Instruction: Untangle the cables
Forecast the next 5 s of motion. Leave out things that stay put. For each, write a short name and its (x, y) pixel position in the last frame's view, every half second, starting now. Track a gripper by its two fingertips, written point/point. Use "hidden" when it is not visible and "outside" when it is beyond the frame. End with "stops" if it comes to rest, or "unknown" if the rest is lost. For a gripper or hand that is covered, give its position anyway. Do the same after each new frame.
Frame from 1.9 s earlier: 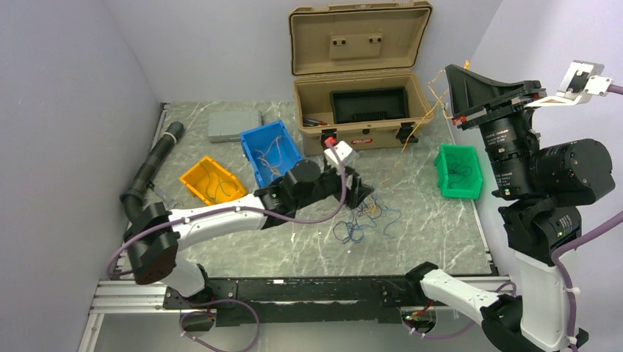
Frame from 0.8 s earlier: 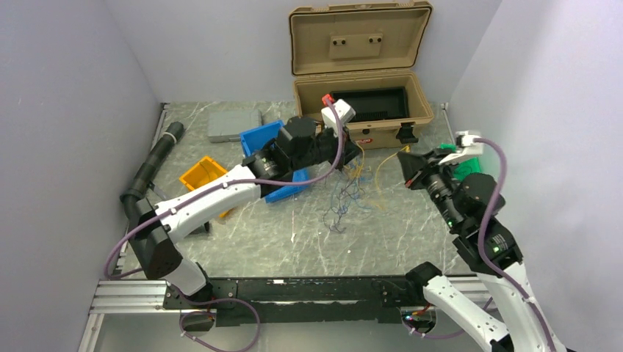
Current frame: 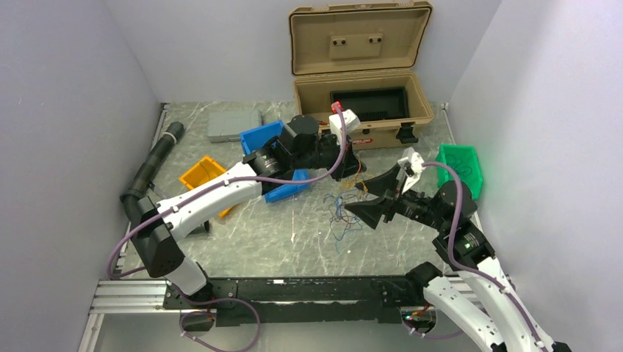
orange cable: (356, 189) (359, 194) (355, 190) (329, 171) (286, 168) (288, 172) (280, 163) (276, 145) (270, 152) (268, 157) (268, 158)
blue cable: (343, 216) (352, 209) (345, 210) (362, 222) (369, 229) stops
purple cable: (344, 210) (351, 212) (343, 212) (353, 216) (368, 218) stops
black cable: (342, 208) (350, 210) (343, 210) (351, 211) (366, 207) stops
thin yellow cable: (353, 209) (363, 225) (356, 211) (373, 203) (385, 225) (388, 230) stops
robot's left gripper: (366, 168)/(366, 168) (365, 171)/(365, 171) (367, 170)/(367, 170) (333, 149)/(333, 149) (295, 139)/(295, 139) (300, 146)/(300, 146) (294, 121)/(294, 121) (276, 77)/(276, 77) (268, 91)/(268, 91) (265, 126)/(265, 126) (268, 148)/(268, 148)
robot's right gripper: (345, 203)/(355, 184) (370, 184)/(389, 174) (352, 188)/(366, 178) (380, 192)/(381, 192) (384, 193)/(407, 202) (338, 206)/(355, 193) (340, 203)/(357, 188) (342, 198)/(360, 183) stops

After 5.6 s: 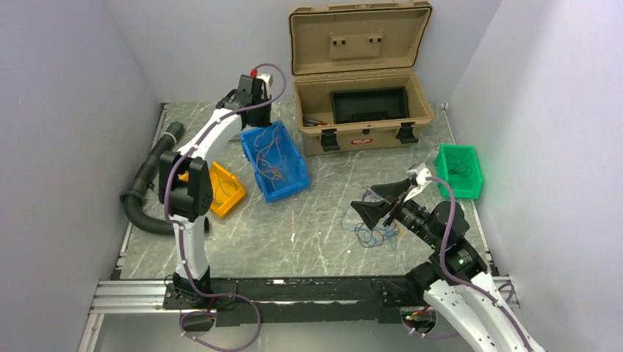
blue cable: (370, 231) (370, 231) (370, 231) (370, 229) (369, 229) (360, 229) (351, 231) (354, 230) (349, 219) (328, 203) (305, 208)
purple cable: (371, 222) (371, 222) (371, 222) (371, 222) (370, 220) (361, 223) (351, 230) (355, 228) (356, 217) (351, 211) (326, 213)
black cable: (369, 209) (369, 209) (369, 209) (369, 209) (369, 209) (362, 216) (352, 228) (357, 225) (358, 215) (349, 213) (328, 214)
thin yellow cable: (388, 230) (388, 230) (388, 230) (388, 230) (387, 230) (375, 231) (358, 233) (360, 230) (360, 224) (361, 219) (314, 233)
robot's left gripper: (269, 124)/(269, 124) (269, 139)/(272, 139) (256, 132)/(275, 134) (274, 147)/(299, 156) (307, 187)/(327, 202) (328, 191)/(343, 209) (338, 204)/(349, 221) (345, 222)/(350, 233) (336, 212)/(336, 212) (290, 184)/(290, 184) (301, 189)/(301, 189)
robot's right gripper: (352, 201)/(371, 186) (353, 200)/(372, 185) (357, 193)/(381, 187) (370, 199)/(394, 205) (378, 214)/(388, 218) (367, 214)/(368, 215) (355, 201)/(355, 201) (356, 204)/(357, 204) (392, 209)/(392, 209) (425, 216)/(425, 216) (368, 201)/(389, 205)

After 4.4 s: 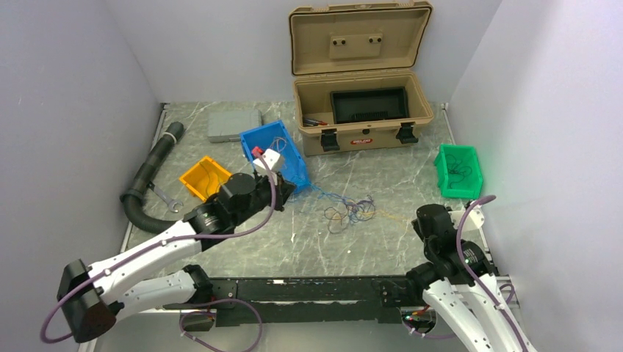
blue cable: (331, 202) (305, 208) (310, 211) (314, 209) (319, 196) (307, 186) (259, 183) (253, 172) (233, 159) (211, 154) (212, 177)
purple cable: (354, 211) (327, 212) (318, 217) (319, 215) (331, 206) (372, 204) (405, 206) (398, 203) (393, 207) stops
black cable: (351, 213) (329, 213) (319, 218) (320, 217) (332, 208) (373, 205) (403, 203) (396, 198) (388, 200) stops
thin yellow cable: (368, 217) (314, 232) (314, 239) (314, 235) (324, 222) (374, 209) (407, 210) (395, 212) (380, 231) stops
robot's left gripper: (295, 185)/(295, 185) (296, 189)/(296, 189) (310, 191)/(310, 191) (317, 193)/(317, 193) (320, 184)/(320, 184) (280, 160)/(280, 160) (243, 155)/(243, 155) (240, 152)/(240, 152) (222, 147)/(222, 147) (190, 122)/(190, 122) (189, 141)/(189, 141)
robot's right gripper: (422, 216)/(423, 216) (380, 199)/(402, 208) (335, 221)/(351, 211) (319, 236)/(330, 216) (325, 217)/(326, 216) (386, 219)/(386, 219) (409, 217)/(410, 217) (401, 205)/(401, 206) (384, 200)/(405, 209) (372, 197)/(395, 202) (371, 196)/(394, 201)

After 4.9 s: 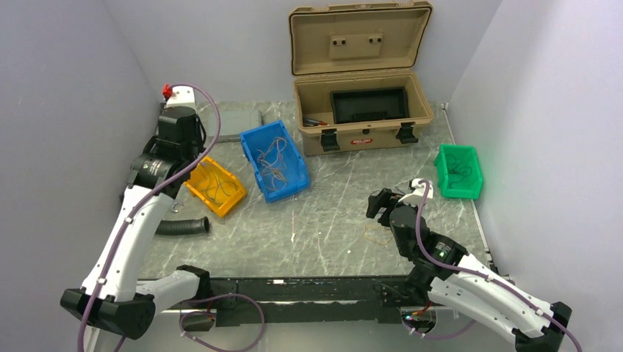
blue cable: (211, 176) (213, 182) (215, 187) stops
purple cable: (394, 207) (394, 207) (394, 207) (394, 207) (391, 216) (385, 216) (375, 215) (367, 213) (366, 209) (365, 203) (364, 178)
black cable: (390, 199) (389, 199) (388, 199) (388, 199) (383, 206) (373, 207) (355, 208) (344, 209) stops
thin yellow cable: (379, 232) (379, 232) (379, 232) (379, 232) (378, 229) (371, 229) (359, 231) (351, 231) stops
robot's left gripper: (187, 136)/(187, 136) (200, 163)/(200, 163) (201, 179)/(201, 179) (209, 197)/(213, 194) (195, 173)/(214, 159) (250, 179)/(272, 181) (287, 194)/(305, 206) (312, 217)/(330, 231) (304, 204)/(325, 219) (281, 189)/(306, 202) (272, 184)/(297, 198)
robot's right gripper: (371, 196)/(394, 201) (372, 196)/(395, 201) (376, 197)/(399, 203) (377, 200)/(402, 208) (396, 202)/(419, 220) (392, 213)/(393, 214) (344, 198)/(368, 206) (374, 204)/(400, 215) (375, 214)/(390, 219) (377, 193)/(378, 193) (379, 147)/(380, 147)

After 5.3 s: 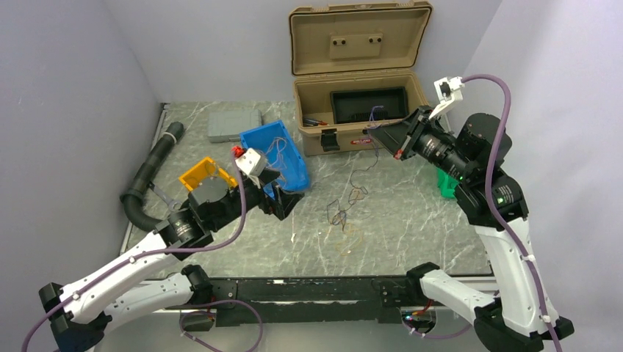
purple cable: (363, 160) (357, 153) (357, 152) (350, 155) (332, 162) (314, 169) (298, 173) (285, 171) (282, 169) (279, 166) (277, 165)
black cable: (342, 208) (340, 210) (342, 212) (338, 213) (330, 212) (321, 211) (314, 210) (310, 209) (310, 208) (308, 205) (305, 202)
thin yellow cable: (350, 230) (349, 231) (349, 232) (346, 230) (341, 224) (335, 218) (331, 213) (326, 209) (324, 206) (320, 201) (315, 196)
robot's left gripper: (281, 173)/(304, 192) (310, 157)/(331, 180) (346, 164)/(361, 185) (361, 186)/(361, 186) (342, 158)/(342, 158) (319, 149)/(319, 149) (284, 131)/(284, 131) (274, 134)/(274, 134) (274, 130)/(274, 130) (267, 123)/(267, 123) (265, 125)/(265, 125)
robot's right gripper: (371, 128)/(371, 128) (359, 117)/(359, 117) (360, 118)/(360, 118) (361, 123)/(362, 123) (358, 169)/(358, 169) (328, 173)/(329, 173) (296, 171)/(300, 168) (303, 190)/(322, 178) (311, 212)/(330, 202) (341, 212)/(343, 212) (320, 206)/(344, 200)

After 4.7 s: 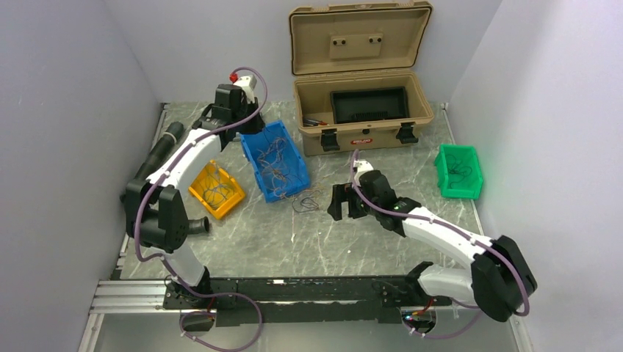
black cable: (306, 202) (305, 202) (306, 198) (338, 194) (351, 193) (352, 195) (349, 198) (340, 200) stops
thin yellow cable: (315, 196) (315, 196) (317, 198) (336, 204) (354, 206) (357, 204) (354, 203) (348, 202) (347, 202) (345, 206) (344, 209)
robot's left gripper: (264, 125)/(264, 125) (265, 123)/(265, 123) (264, 123)/(264, 123) (260, 122)/(260, 122) (257, 122)/(257, 122) (261, 137)/(261, 137) (249, 132)/(272, 131) (282, 170)/(306, 171) (300, 210)/(319, 197) (307, 213)/(320, 200) (315, 192)/(315, 192)
robot's right gripper: (329, 210)/(352, 204) (315, 204)/(339, 199) (317, 195)/(331, 192) (369, 202)/(369, 202) (394, 194)/(395, 194) (382, 191)/(382, 191) (371, 191)/(371, 191) (360, 187)/(360, 187) (358, 188)/(358, 188) (358, 187)/(359, 187) (350, 188)/(373, 191)

